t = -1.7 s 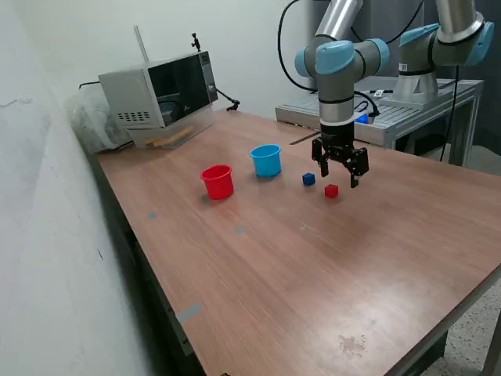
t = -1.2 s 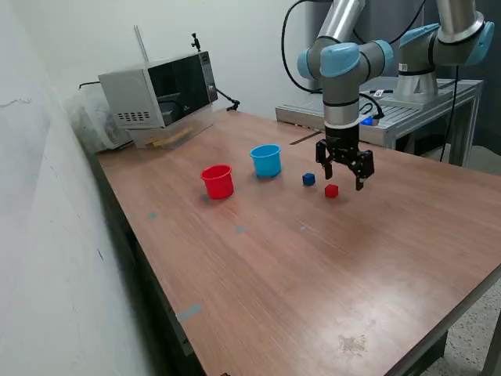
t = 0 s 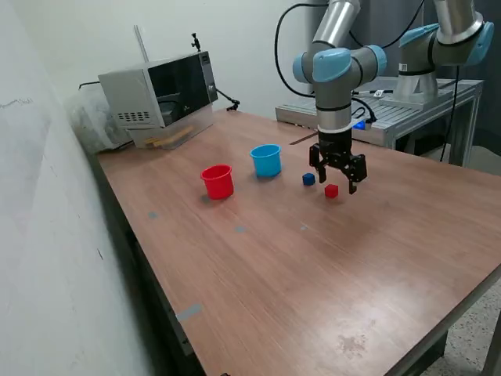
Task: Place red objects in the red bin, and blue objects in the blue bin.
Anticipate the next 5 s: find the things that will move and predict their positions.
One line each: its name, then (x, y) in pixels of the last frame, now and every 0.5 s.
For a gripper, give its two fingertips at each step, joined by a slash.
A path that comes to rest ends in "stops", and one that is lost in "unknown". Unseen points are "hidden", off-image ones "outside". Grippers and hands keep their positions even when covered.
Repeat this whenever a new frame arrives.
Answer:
small red cube: (331, 191) (331, 191) (331, 191) (331, 191) (332, 191) (333, 191) (332, 186) (312, 150) (274, 136) (248, 142) (238, 147)
gripper: (324, 182)/(353, 192) (323, 183)/(351, 193) (323, 184)/(351, 194) (323, 185)/(351, 194) (321, 184)/(349, 194) (335, 195)/(335, 195) (333, 189)/(333, 189) (313, 154)/(313, 154) (272, 136)/(272, 136) (248, 148)/(248, 148) (236, 152)/(236, 152)

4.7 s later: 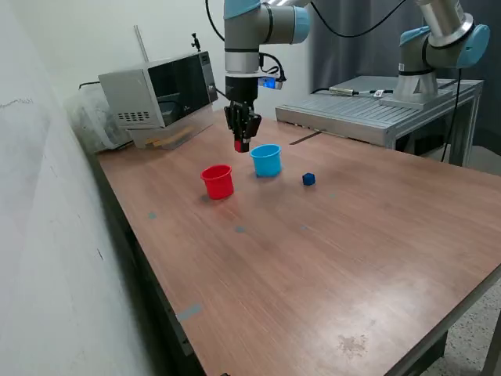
small red cube: (241, 146) (235, 148) (229, 151) (223, 154) (218, 154) (215, 155) (218, 158) hidden hidden hidden hidden
gripper: (242, 150)/(242, 150) (234, 153)/(234, 153) (231, 155)/(231, 155) (224, 158)/(224, 158) (217, 158)/(217, 158) (216, 159)/(216, 159) (219, 163)/(219, 163) (215, 154)/(223, 167) (225, 146)/(234, 158) (256, 126)/(269, 136) (295, 121)/(315, 130)

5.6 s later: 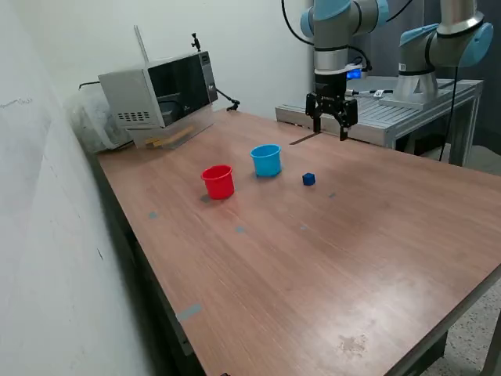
gripper: (318, 133)/(342, 140) (315, 154)/(340, 162) (313, 164)/(337, 172) (309, 165)/(332, 173) (307, 167)/(330, 175) (305, 168)/(329, 176) (302, 167)/(325, 175) (303, 170)/(326, 178) (303, 172)/(325, 180) stops

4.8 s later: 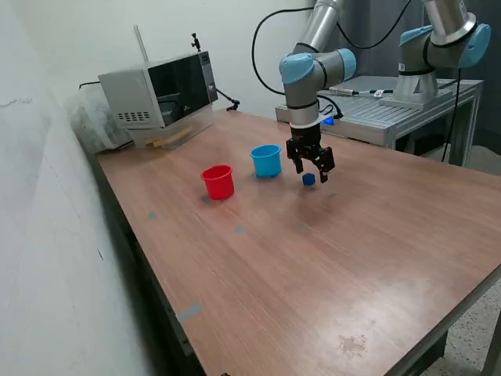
small blue cube: (308, 179) (308, 179) (308, 179) (308, 179) (309, 180) (310, 180) (311, 180) (301, 170) (285, 156) (267, 144) (264, 142)
gripper: (301, 173)/(324, 181) (301, 173)/(324, 182) (301, 174)/(324, 182) (301, 173)/(324, 182) (301, 174)/(323, 182) (301, 174)/(324, 182) (313, 181)/(313, 181) (309, 178)/(309, 178) (285, 157)/(285, 157) (267, 146)/(267, 146) (265, 144)/(265, 144)

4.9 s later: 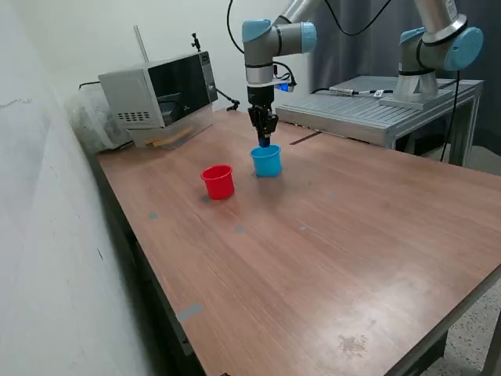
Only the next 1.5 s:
gripper: (264, 144)/(264, 144) (266, 144)/(266, 144) (260, 125)/(274, 132) (309, 65)/(333, 66)

